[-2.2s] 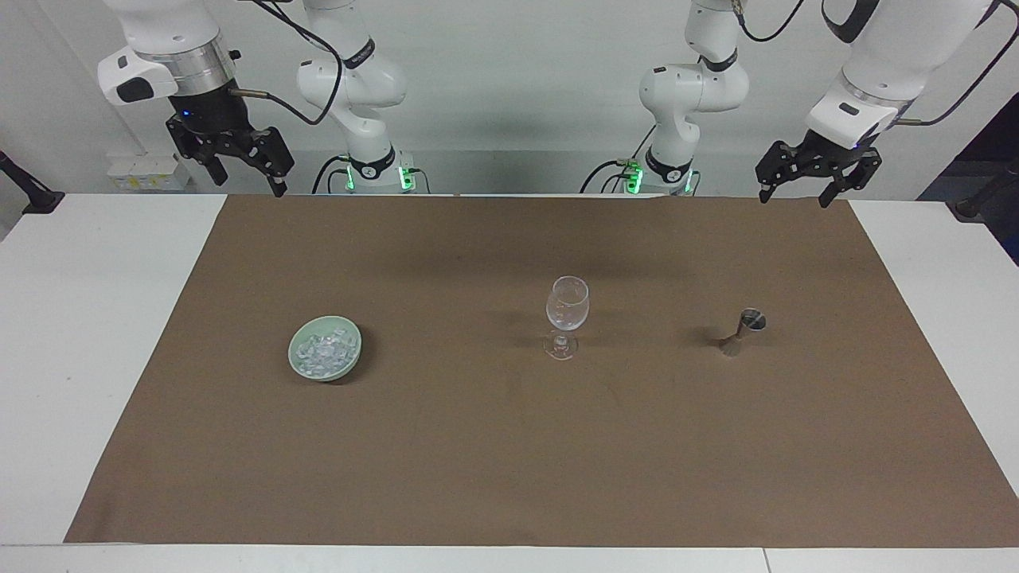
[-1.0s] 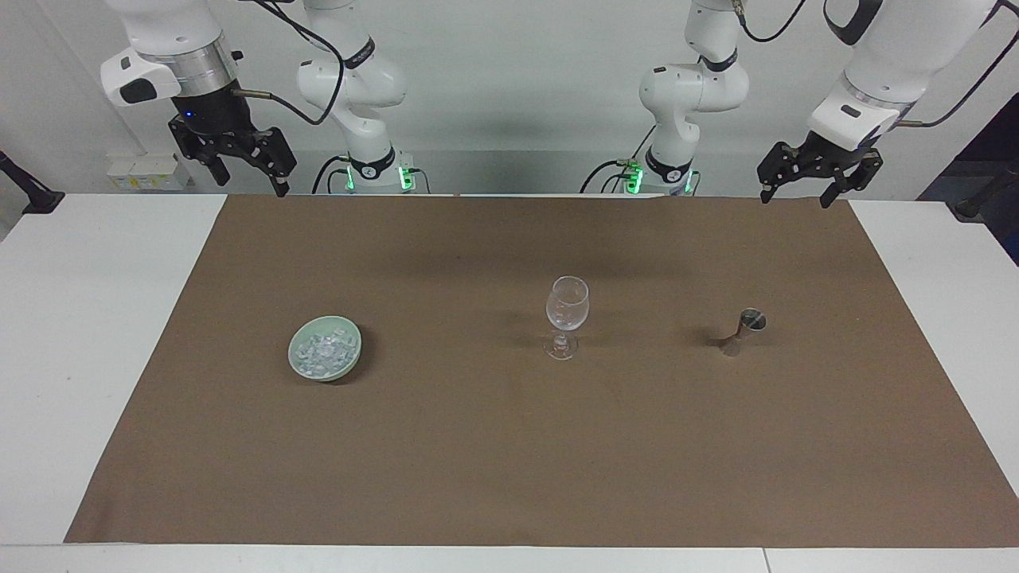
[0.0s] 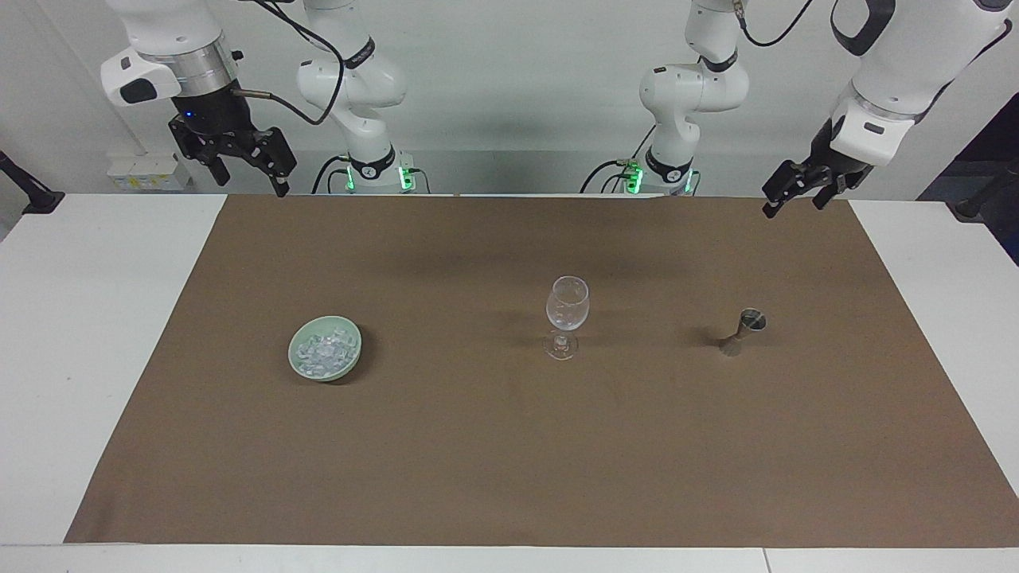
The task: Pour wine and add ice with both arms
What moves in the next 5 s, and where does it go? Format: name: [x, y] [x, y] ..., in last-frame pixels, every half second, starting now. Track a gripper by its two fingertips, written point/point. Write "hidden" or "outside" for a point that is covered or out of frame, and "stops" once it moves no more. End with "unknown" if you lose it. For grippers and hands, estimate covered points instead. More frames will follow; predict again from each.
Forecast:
robot's left gripper: [770, 214]/[815, 205] [791, 229]/[821, 210] [799, 248]/[805, 216] [812, 264]/[805, 228] [827, 288]/[807, 248] [846, 303]/[817, 262] [843, 314]/[810, 276] [809, 315]/[783, 279] [780, 328]/[755, 292] [769, 343]/[743, 309] [765, 354]/[735, 321]

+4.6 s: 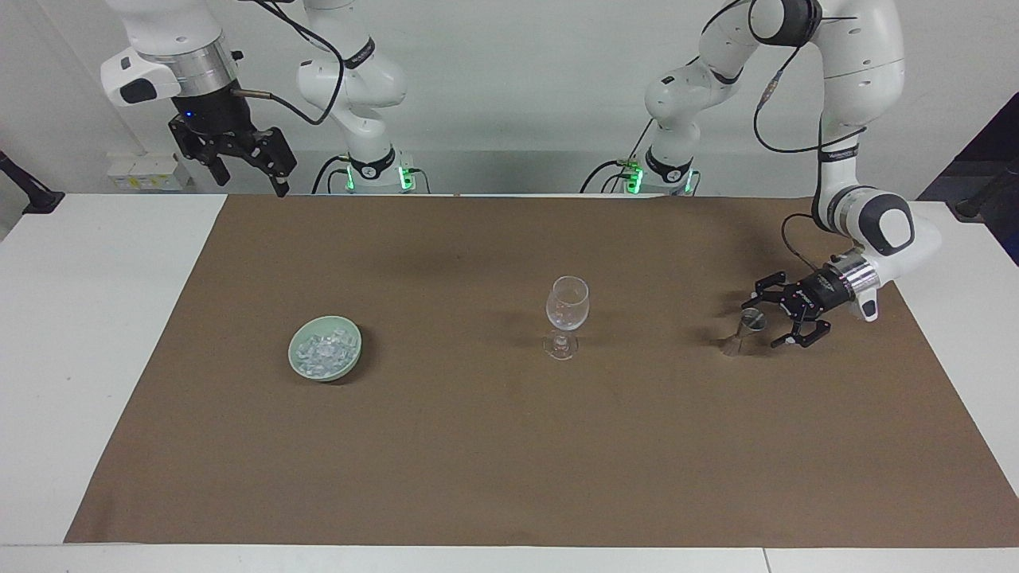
robot's left gripper: [771, 344]/[744, 310] [764, 355]/[734, 321] [756, 360]/[726, 327] [756, 361]/[726, 327] [751, 359]/[726, 332] [747, 357]/[728, 336] [739, 351]/[732, 343] [739, 351]/[732, 343] [739, 352]/[732, 344] [735, 342]/[728, 334] [716, 333]/[709, 324]

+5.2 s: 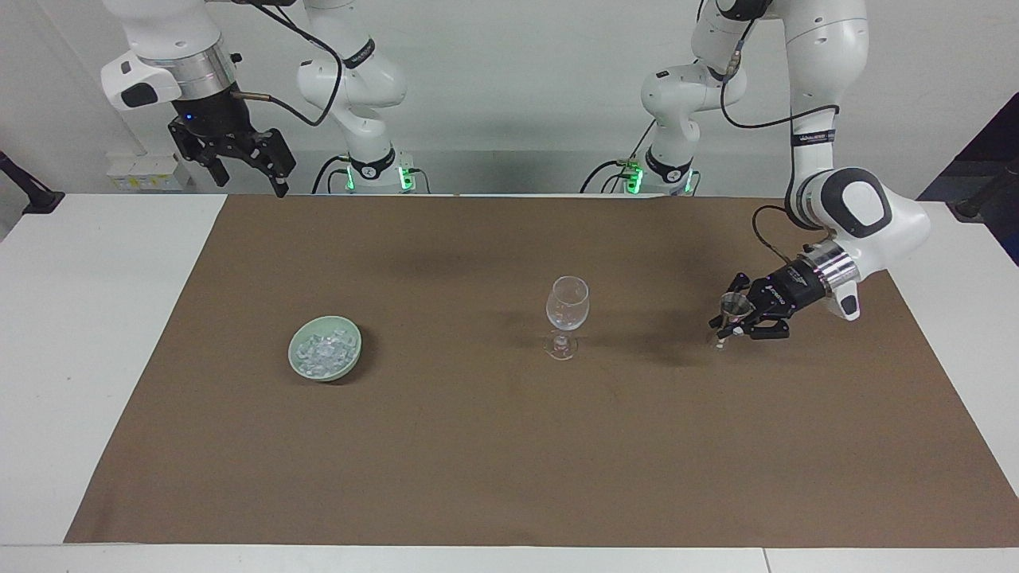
metal jigger: [729, 322] [673, 296] [626, 281] [615, 279] [605, 285] [605, 292] stops
robot's left gripper: [702, 327]/[696, 318] [647, 307]/[643, 297] [617, 295]/[614, 286] [598, 296]/[596, 287] [598, 301]/[595, 292] [599, 308]/[597, 300] [596, 309]/[594, 301] [595, 309]/[594, 301] [599, 310]/[598, 302] stops

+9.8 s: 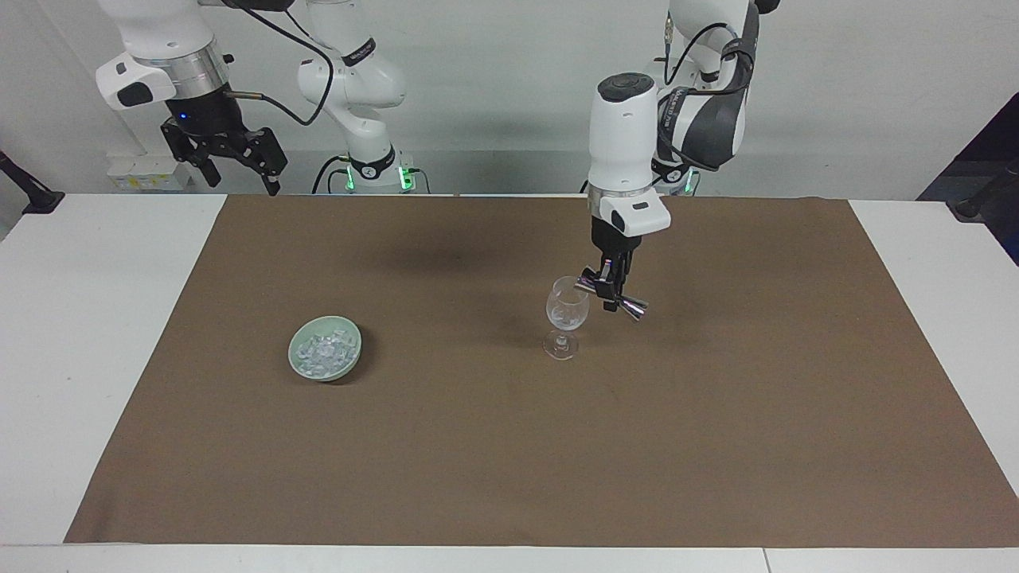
metal jigger: [611, 296] [610, 295] [608, 294] [605, 294] [605, 294] [607, 294] [604, 293] [619, 288] [661, 285] [698, 284] [749, 302]
robot's left gripper: [611, 310]/[615, 303] [608, 309]/[612, 302] [608, 309]/[612, 302] [606, 308]/[610, 301] [607, 308]/[611, 301] [608, 308]/[612, 302] [603, 306]/[605, 299] [616, 306]/[615, 298] [649, 299]/[647, 290] [704, 302]/[699, 292] [745, 319]/[738, 310]
robot's right gripper: [218, 183]/[274, 192] [220, 184]/[276, 192] [223, 184]/[279, 192] [223, 184]/[279, 192] [223, 184]/[279, 192] [223, 185]/[279, 192] [226, 194]/[281, 201] [244, 233]/[296, 239] [275, 279]/[324, 284] [286, 308]/[333, 310] [291, 324]/[337, 327]

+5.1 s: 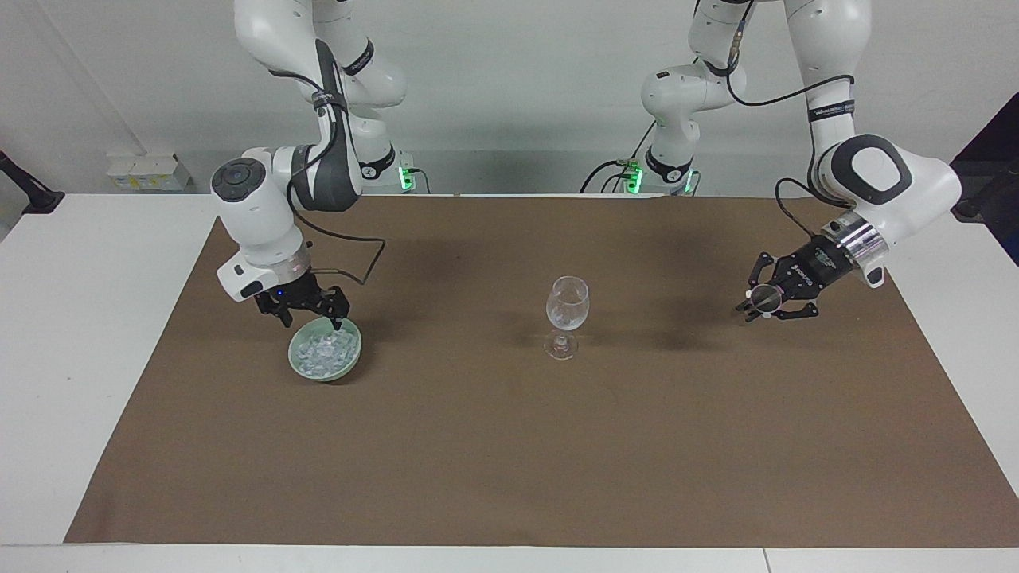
metal jigger: [758, 306] [761, 309] [766, 317] [759, 324] [752, 329] stops
clear ice cube: [325, 345] [325, 345] [325, 345] [325, 345] [323, 345] [314, 336] [313, 304] [315, 274] [363, 254] [470, 247] [555, 257]
robot's left gripper: [748, 322]/[740, 313] [754, 328]/[745, 321] [763, 335]/[753, 328] [753, 347]/[744, 341] [751, 348]/[742, 342] [746, 347]/[737, 341] [746, 349]/[732, 339] [753, 351]/[726, 333] [759, 347]/[721, 320] [773, 330]/[741, 301] [806, 308]/[783, 280]
robot's right gripper: [292, 325]/[337, 328] [307, 335]/[347, 336] [309, 342]/[343, 342] [313, 347]/[342, 348] [321, 347]/[333, 347] [311, 338]/[323, 339] [311, 301]/[324, 302] [301, 264]/[314, 265] [365, 253]/[379, 253] [481, 238]/[494, 238] [554, 257]/[567, 257]

